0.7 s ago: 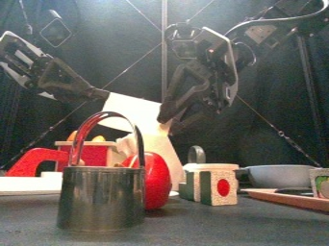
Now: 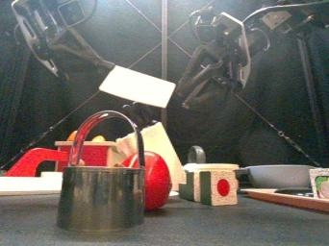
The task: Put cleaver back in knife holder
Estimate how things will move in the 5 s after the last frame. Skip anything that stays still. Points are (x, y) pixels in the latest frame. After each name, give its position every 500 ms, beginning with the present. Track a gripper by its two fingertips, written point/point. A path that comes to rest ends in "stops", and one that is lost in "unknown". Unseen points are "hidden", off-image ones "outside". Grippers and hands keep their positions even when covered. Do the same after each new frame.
toy cleaver with white blade and black handle: (132, 84) (120, 78) (111, 78) (106, 83) (106, 97) (104, 108) (104, 111) (106, 114) (110, 118) (117, 121) (122, 129)
left gripper: (101, 65)/(98, 67) (97, 55)/(94, 57) (92, 54)/(89, 56) (88, 59)/(85, 61) (92, 72)/(89, 74) (93, 83)/(89, 85) (92, 86)/(89, 88) (94, 89)/(91, 91) (98, 92)/(95, 95) (106, 95)/(102, 97) (113, 103)/(109, 105)
right gripper: (176, 92)/(185, 107) (180, 117)/(185, 124) (179, 131)/(182, 135) (174, 138)/(177, 141) (173, 141)/(176, 144) (172, 143)/(175, 146) (172, 143)/(175, 146) (170, 144)/(174, 146) (167, 143)/(171, 146) (165, 142)/(170, 146) (165, 142)/(170, 147)

